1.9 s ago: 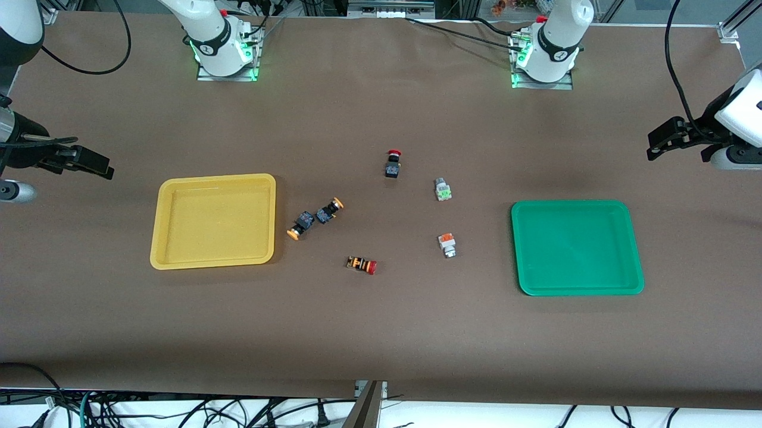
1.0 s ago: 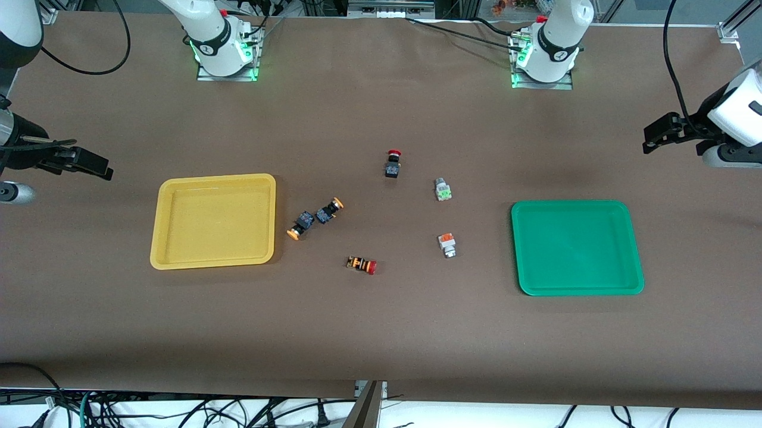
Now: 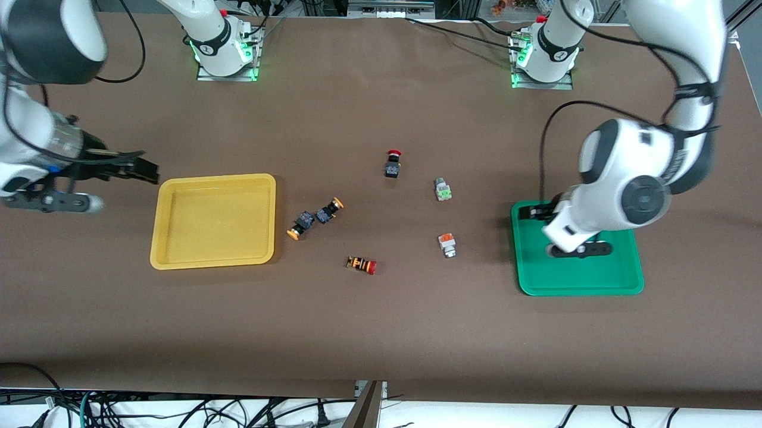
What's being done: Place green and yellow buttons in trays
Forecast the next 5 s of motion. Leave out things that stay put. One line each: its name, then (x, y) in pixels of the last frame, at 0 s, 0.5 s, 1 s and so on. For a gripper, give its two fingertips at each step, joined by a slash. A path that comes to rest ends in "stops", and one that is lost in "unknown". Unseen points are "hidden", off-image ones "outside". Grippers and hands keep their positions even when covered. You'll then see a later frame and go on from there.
yellow-capped black button: (300, 225) (300, 225) (300, 225) (300, 225) (300, 225) (300, 225) (296, 227) (257, 226) (217, 225) (201, 224) (202, 224)
white and orange button: (446, 245) hidden hidden hidden hidden hidden hidden hidden (549, 243) stops
robot's left gripper: (527, 214)/(563, 212) (463, 239)/(496, 233) (434, 246)/(465, 239) (436, 244)/(456, 240) (454, 243)/(468, 240) (525, 222)/(541, 222) (550, 224)/(564, 227) (541, 223)/(562, 229) (506, 209)/(540, 210) (454, 201)/(485, 197) (429, 191)/(458, 189)
robot's right gripper: (110, 177)/(154, 180) (224, 185)/(262, 200) (273, 219)/(299, 240) (284, 231)/(303, 254) (287, 223)/(304, 246) (295, 222)/(307, 237) (297, 229)/(306, 238) (247, 237)/(260, 244) (201, 233)/(214, 236) (186, 222)/(210, 227) (241, 215)/(266, 230)

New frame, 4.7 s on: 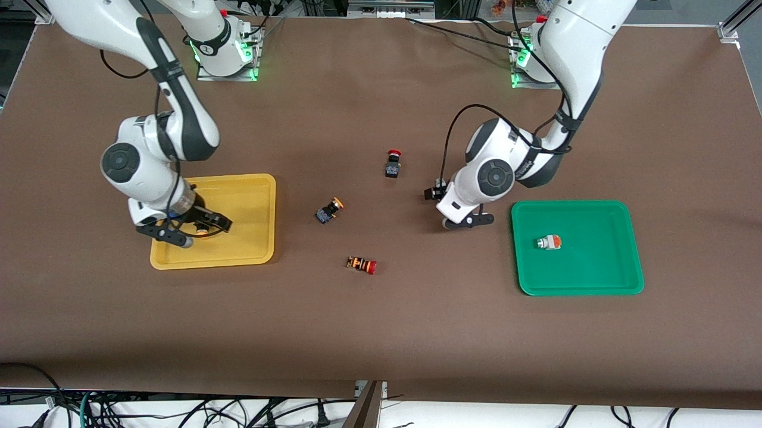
yellow-capped black button: (329, 210) (329, 210) (329, 210) (328, 211) (322, 215) (288, 224) (255, 234) (236, 239) stops
white and green button: (443, 189) hidden (455, 182) (514, 184) hidden hidden hidden (581, 237) stops
robot's left gripper: (434, 196)/(463, 193) (428, 193)/(456, 191) (440, 189)/(453, 188) (513, 192)/(529, 193) (568, 214)/(582, 219) (579, 229)/(598, 242) (591, 220)/(623, 239) (644, 170)/(688, 187) (659, 145)/(711, 156) (658, 147)/(710, 147) (659, 143)/(711, 143)
robot's right gripper: (198, 220)/(226, 229) (286, 205)/(308, 224) (310, 205)/(327, 227) (318, 208)/(332, 229) (318, 221)/(327, 230) (256, 235)/(270, 241) (227, 241)/(242, 244) (201, 233)/(234, 239) (125, 214)/(161, 218) (78, 179)/(119, 183) (82, 181)/(123, 186)

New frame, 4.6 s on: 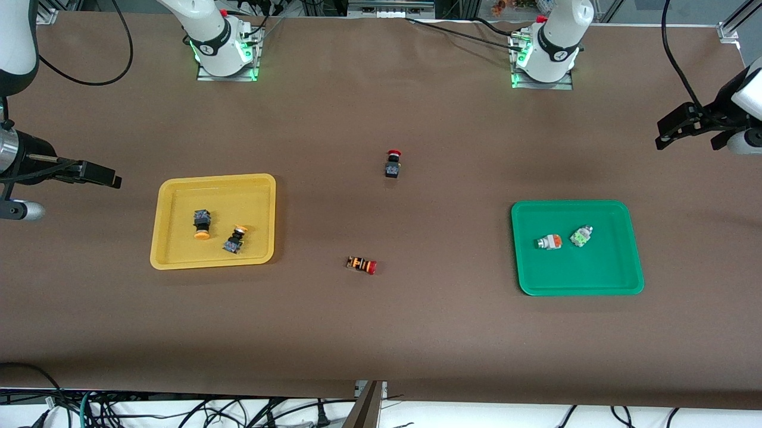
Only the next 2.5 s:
robot's right gripper: (77, 179)/(118, 183) (81, 182)/(122, 187) (67, 191)/(112, 196) (52, 184)/(94, 190) (59, 170)/(101, 175) (44, 171)/(88, 177)

